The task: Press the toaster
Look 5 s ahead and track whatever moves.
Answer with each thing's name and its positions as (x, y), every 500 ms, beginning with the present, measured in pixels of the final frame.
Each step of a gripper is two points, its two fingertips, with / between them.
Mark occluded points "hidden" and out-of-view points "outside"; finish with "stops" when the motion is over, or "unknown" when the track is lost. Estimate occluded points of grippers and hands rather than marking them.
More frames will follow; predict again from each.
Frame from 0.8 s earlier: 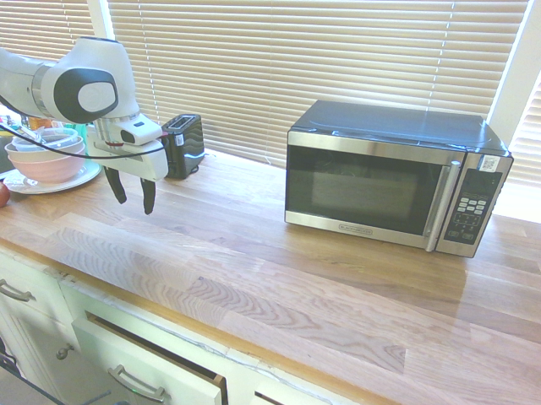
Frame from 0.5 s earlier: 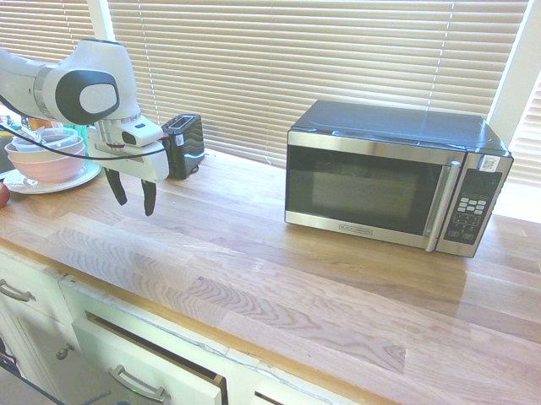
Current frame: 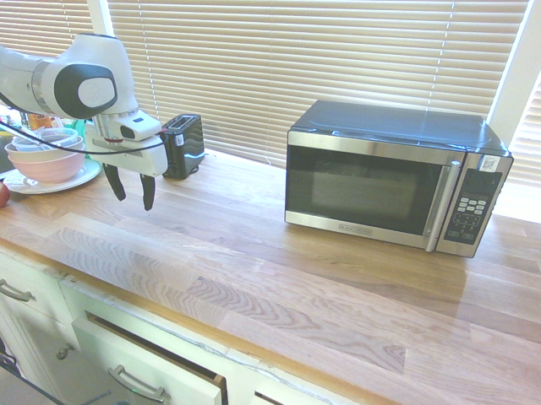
gripper: (150, 202)/(123, 195) (162, 176)/(135, 172) (168, 142)/(139, 141) (171, 133)/(141, 136) (170, 122)/(141, 124) (175, 113)/(147, 114) (171, 118)/(151, 118) (171, 124)/(161, 123) (166, 127)/(166, 127) (167, 135)/(167, 135) (170, 145)/(170, 145)

